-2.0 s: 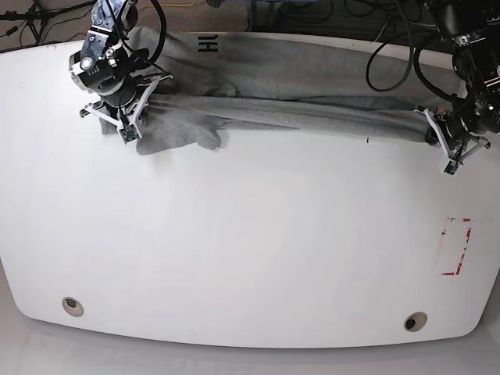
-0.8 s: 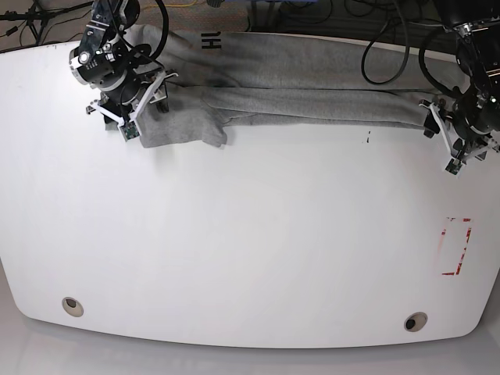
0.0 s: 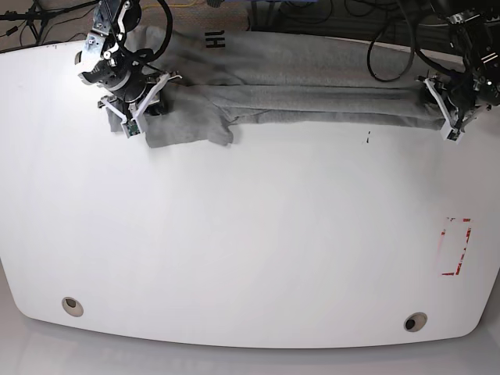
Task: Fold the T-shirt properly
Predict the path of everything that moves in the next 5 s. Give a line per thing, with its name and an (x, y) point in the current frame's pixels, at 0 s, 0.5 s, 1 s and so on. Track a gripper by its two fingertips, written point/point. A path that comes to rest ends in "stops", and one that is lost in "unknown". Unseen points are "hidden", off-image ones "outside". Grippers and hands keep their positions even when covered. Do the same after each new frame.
grey T-shirt with black lettering: (274, 84) (271, 110) (270, 120) stops
robot's left gripper: (442, 111)/(423, 104) (427, 133)/(411, 128) (425, 147)/(409, 142) (428, 145)/(413, 140) (433, 149)/(417, 143) stops
robot's right gripper: (162, 114)/(157, 115) (153, 138)/(148, 139) (135, 151)/(124, 154) (166, 179)/(137, 188) (222, 181)/(192, 193) (223, 177)/(195, 185) (204, 181)/(200, 182) (199, 174)/(195, 176) (203, 136)/(196, 138) (220, 127)/(195, 135) (218, 140)/(200, 146)

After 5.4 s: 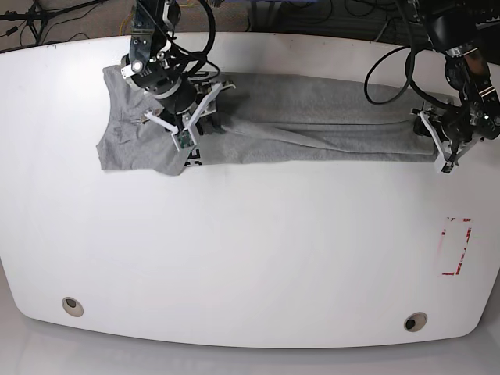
grey T-shirt with black lettering: (269, 120) (269, 120) (269, 120) (269, 120) (269, 120) (269, 120) (269, 120) (269, 120) (267, 120) (268, 121) (256, 122)
robot's left gripper: (433, 142)/(417, 137) (433, 144)/(417, 138) (433, 144)/(417, 139) (435, 152)/(418, 147) (443, 164)/(427, 159) (470, 157)/(444, 153) (456, 139)/(435, 139) (440, 144)/(419, 142) (426, 134)/(419, 133) (428, 141)/(424, 140) (401, 165)/(396, 161)
robot's right gripper: (217, 134)/(202, 139) (211, 102)/(199, 106) (212, 105)/(200, 110) (209, 144)/(197, 148) (209, 133)/(197, 137) (210, 131)/(198, 135) stops

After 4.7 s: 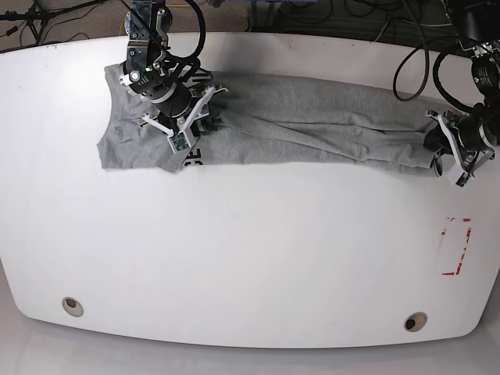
grey T-shirt with black lettering: (270, 123) (248, 122) (232, 121) (227, 120) stops
robot's left gripper: (430, 156)/(425, 153) (373, 159)/(369, 155) (327, 154)/(323, 150) (302, 151)/(298, 147) (304, 149)/(294, 139) (261, 171)/(246, 149) (342, 183)/(324, 166) (366, 174)/(348, 158) (345, 162)/(327, 143) (373, 161)/(354, 144) (391, 167)/(372, 150)
robot's right gripper: (210, 131)/(199, 135) (212, 131)/(200, 135) (212, 131)/(201, 135) (212, 131)/(201, 135) (212, 132)/(201, 135) (212, 132)/(201, 135) (212, 132)/(201, 135) (210, 139)/(199, 143) (232, 147)/(220, 152) (251, 147)/(215, 159) (273, 141)/(244, 154)

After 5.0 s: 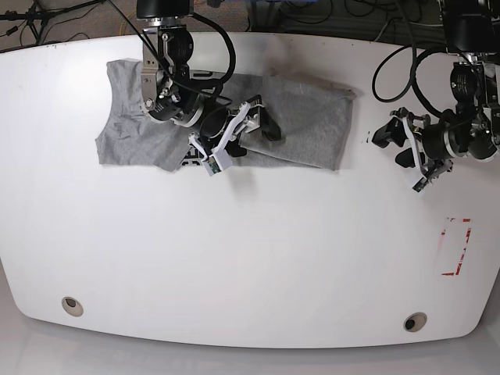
grey T-shirt with black lettering: (224, 119) (220, 122) (216, 126) (212, 129) (212, 129) (212, 129) (211, 130) (206, 131) (208, 133) (221, 138) (230, 141)
robot's left gripper: (391, 167)/(372, 150) (399, 165)/(380, 148) (398, 165)/(379, 148) (396, 155)/(377, 139) (369, 149)/(351, 130) (318, 175)/(300, 155) (312, 167)/(310, 165) (311, 154)/(309, 153) (310, 163)/(308, 161) (332, 173)/(330, 171) (339, 172)/(337, 171)
robot's right gripper: (273, 141)/(244, 154) (264, 142)/(262, 143) (257, 154)/(254, 156) (254, 168)/(246, 172) (257, 155)/(227, 175) (219, 153)/(187, 168) (160, 152)/(151, 153) (109, 152)/(96, 151) (111, 139)/(86, 132) (109, 130)/(90, 120) (151, 130)/(131, 123)

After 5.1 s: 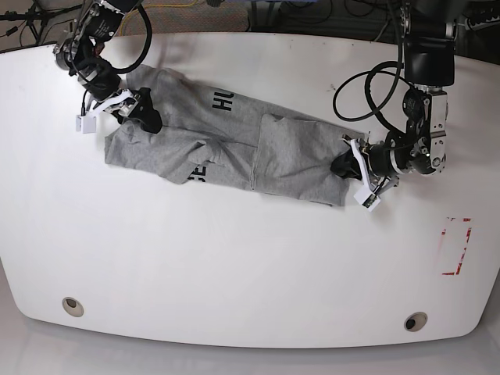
grey T-shirt with black lettering: (231, 141) (237, 145) (239, 145) (240, 145) (245, 149) (257, 160) (265, 169) (265, 174) (265, 177) (264, 179) (270, 179)
robot's left gripper: (339, 172)/(337, 171) (346, 172)/(344, 171) (349, 172)/(347, 171) (349, 172)/(347, 171) (348, 172)/(346, 171) (339, 176)/(337, 175) (315, 180)/(313, 179) (307, 180)/(305, 179) (307, 179)/(305, 178) (307, 180)/(304, 179) (305, 181)/(294, 176)
robot's right gripper: (153, 131)/(133, 124) (166, 136)/(148, 132) (159, 144)/(147, 141) (165, 143)/(162, 143) (159, 143)/(157, 143) (175, 163)/(173, 164) (235, 188)/(233, 189) (247, 195)/(245, 196) (266, 196)/(261, 197) (312, 196)/(273, 208) (338, 189)/(299, 208)

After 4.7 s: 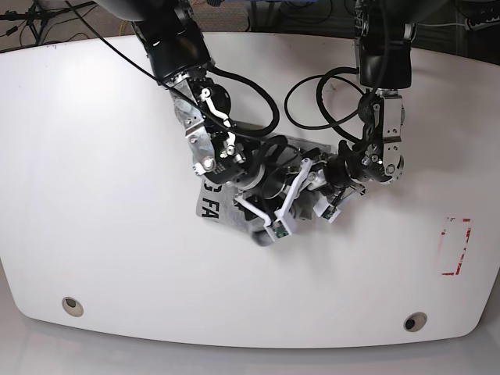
grey T-shirt with black lettering: (264, 180) (274, 178) (289, 176) (306, 173) (306, 173) (306, 173) (306, 174) (297, 170) (283, 160) (279, 158) (280, 158)
robot's left gripper: (306, 180)/(300, 177) (305, 183)/(294, 177) (331, 183)/(319, 176) (362, 233)/(347, 227) (399, 236)/(383, 230) (344, 167)/(338, 163) (334, 156)/(328, 152) (349, 169)/(344, 165) (325, 194)/(321, 191) (326, 224)/(322, 220) (311, 206)/(307, 202)
robot's right gripper: (329, 193)/(290, 208) (336, 192)/(297, 213) (291, 196)/(251, 213) (263, 206)/(225, 217) (255, 209)/(224, 217) (243, 226)/(237, 227) (267, 210)/(261, 211) (251, 194)/(245, 196) (228, 160)/(222, 162) (232, 148)/(225, 150) (224, 186)/(217, 188)

